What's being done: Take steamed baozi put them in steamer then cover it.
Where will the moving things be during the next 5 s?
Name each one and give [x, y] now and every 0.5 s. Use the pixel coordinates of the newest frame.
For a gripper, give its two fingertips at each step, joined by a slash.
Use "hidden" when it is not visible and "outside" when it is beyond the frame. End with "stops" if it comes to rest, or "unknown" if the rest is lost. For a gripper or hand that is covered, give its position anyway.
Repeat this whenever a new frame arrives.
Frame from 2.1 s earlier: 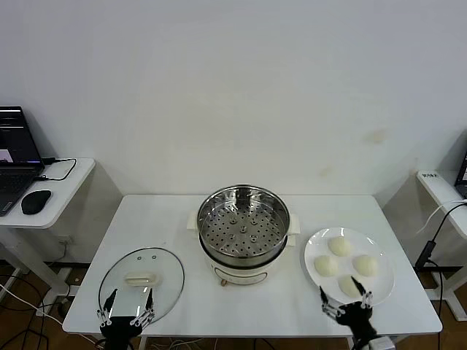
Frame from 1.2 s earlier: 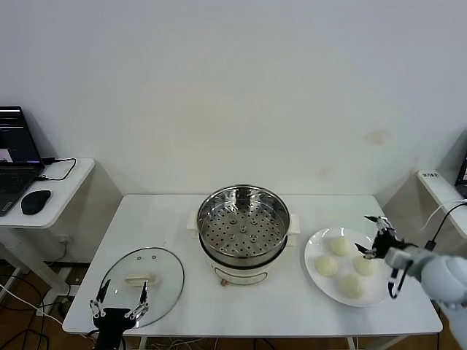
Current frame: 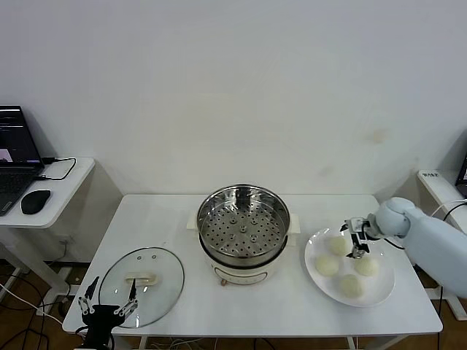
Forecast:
white baozi: [340, 246] [340, 246] [340, 241] [341, 231] [307, 201] [270, 188] [243, 200] [239, 208] stops
robot's left gripper: [98, 278]/[134, 281] [97, 278]/[133, 281] [96, 279]/[132, 281] [99, 276]/[135, 278] [99, 269]/[135, 271] [92, 269]/[128, 269] [89, 268]/[125, 269] [90, 268]/[126, 269] [90, 265]/[127, 266] stops
robot's right gripper: [340, 233]/[345, 257] [339, 236]/[343, 257] [340, 237]/[343, 253] [338, 216]/[342, 233] [303, 178]/[307, 196] [251, 183]/[262, 199] [231, 199]/[248, 210] [232, 203]/[251, 213] [241, 186]/[261, 204] [295, 194]/[308, 220] [329, 226]/[340, 254]

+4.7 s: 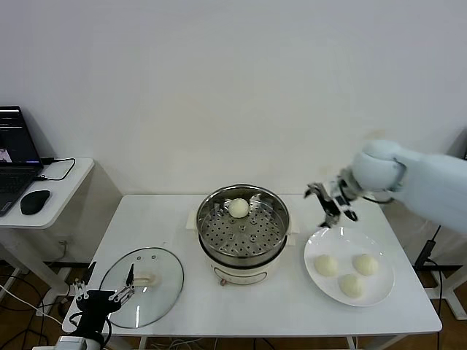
white baozi: [326, 265] [326, 265] [326, 265] [326, 265] [327, 263] [310, 246] [281, 219] [247, 201] [221, 219] [218, 226] [218, 227]
robot's left gripper: [95, 263]/[132, 265] [91, 265]/[128, 267] [88, 267]/[126, 269] [87, 267]/[125, 269] [87, 267]/[124, 268] [88, 263]/[126, 265] [90, 259]/[128, 261] [84, 257]/[123, 258] [79, 256]/[119, 257] [80, 255]/[120, 256] [85, 255]/[124, 256]
robot's right gripper: [315, 207]/[326, 235] [332, 235]/[342, 262] [331, 251]/[340, 277] [325, 256]/[332, 280] [325, 256]/[330, 273] [330, 238]/[334, 256] [300, 192]/[302, 212] [241, 195]/[242, 214] [220, 211]/[220, 230] [224, 207]/[224, 233] [276, 200]/[283, 228]

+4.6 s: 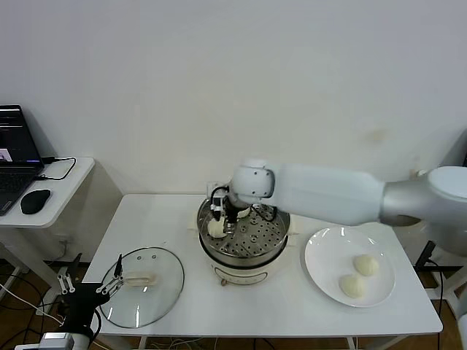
white baozi: [352, 285] [352, 285] [352, 285] [352, 285] [352, 285] [352, 285] [355, 279] [337, 227] [291, 206] [253, 223] [243, 240]
robot's left gripper: [81, 255]/[120, 256] [86, 256]/[125, 257] [89, 261]/[128, 262] [87, 265]/[126, 266] [85, 266]/[124, 267] [85, 266]/[124, 267] [84, 264]/[123, 265] [85, 261]/[124, 262] [81, 261]/[120, 262] [76, 260]/[116, 260] [76, 261]/[115, 260]
robot's right gripper: [229, 202]/[230, 229] [292, 204]/[300, 233] [345, 242]/[357, 271] [354, 268]/[367, 297] [349, 272]/[360, 300] [351, 276]/[359, 298] [351, 268]/[358, 289] [341, 215]/[345, 236] [282, 191]/[290, 212] [241, 217]/[256, 235] [235, 235]/[254, 249]

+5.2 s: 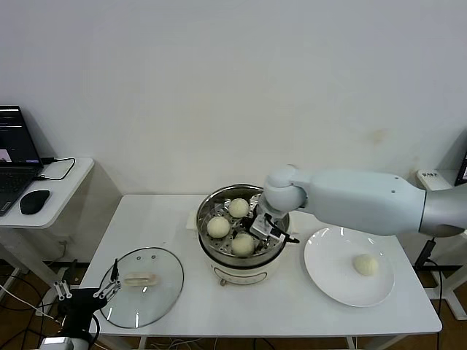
white baozi: [366, 265] [366, 265] [366, 265] [366, 265] [366, 265] [366, 265] [365, 263] [361, 248] [337, 219] [288, 202] [261, 213]
robot's left gripper: [76, 261]/[116, 260] [76, 259]/[116, 259] [79, 255]/[118, 255] [86, 257]/[124, 258] [82, 260]/[121, 262] [83, 260]/[122, 262] [83, 261]/[121, 262] [83, 260]/[122, 261] stops
robot's right gripper: [235, 239]/[254, 252] [234, 219]/[257, 236] [281, 195]/[295, 221] [342, 220]/[350, 247] [366, 244]/[373, 271] [367, 251]/[373, 277] [364, 254]/[368, 274] [366, 247]/[369, 263] [340, 207]/[342, 224] [283, 191]/[284, 209] [265, 207]/[264, 224]

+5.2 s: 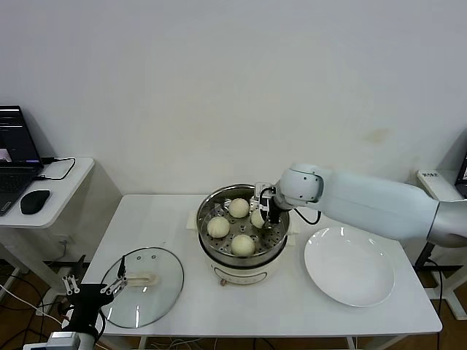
glass lid with cream handle: [142, 287] [142, 287] [142, 287] [142, 287] [142, 287] [142, 287] [142, 287] [142, 287] [139, 287] [134, 286] [110, 262]
robot's left gripper: [84, 256]/[123, 257] [84, 256]/[122, 257] [84, 258]/[123, 258] [91, 262]/[128, 262] [90, 258]/[120, 270] [123, 271]/[134, 288] [131, 266]/[138, 282] [132, 252]/[138, 269] [135, 256]/[138, 264] [131, 259]/[132, 260] [105, 236]/[107, 238]
robot's right gripper: [265, 211]/[265, 228] [265, 198]/[263, 225] [276, 178]/[265, 204] [301, 172]/[277, 191] [380, 229]/[348, 234] [418, 268]/[382, 267] [429, 286]/[391, 284] [433, 293]/[395, 290] [432, 295]/[394, 292] [426, 291]/[388, 290] [413, 287]/[376, 287]

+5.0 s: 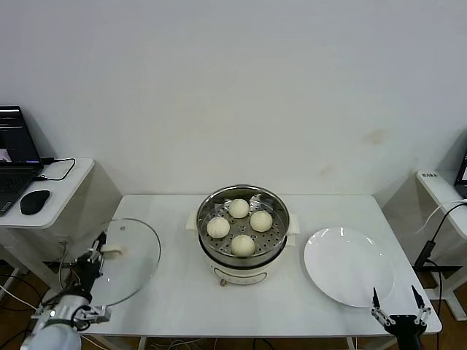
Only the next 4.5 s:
glass lid with cream handle: [110, 262] [134, 231] [183, 220] [224, 214] [242, 217] stops
robot's left gripper: [105, 236]/[107, 238] [120, 200]/[121, 203] [173, 183]/[174, 185] [221, 181]/[221, 184] [239, 186]/[240, 188] [240, 188]/[240, 190] [242, 190]/[242, 193] [237, 183]/[239, 197] [223, 203]/[234, 227] [155, 235]/[188, 250]
robot's right gripper: [413, 287]/[376, 287] [397, 287]/[363, 289] [388, 288]/[354, 290] [384, 290]/[351, 293] [380, 292]/[347, 295] [376, 293]/[344, 297] [374, 294]/[342, 297] [371, 295]/[340, 299] [368, 295]/[337, 299] [366, 290]/[335, 296]

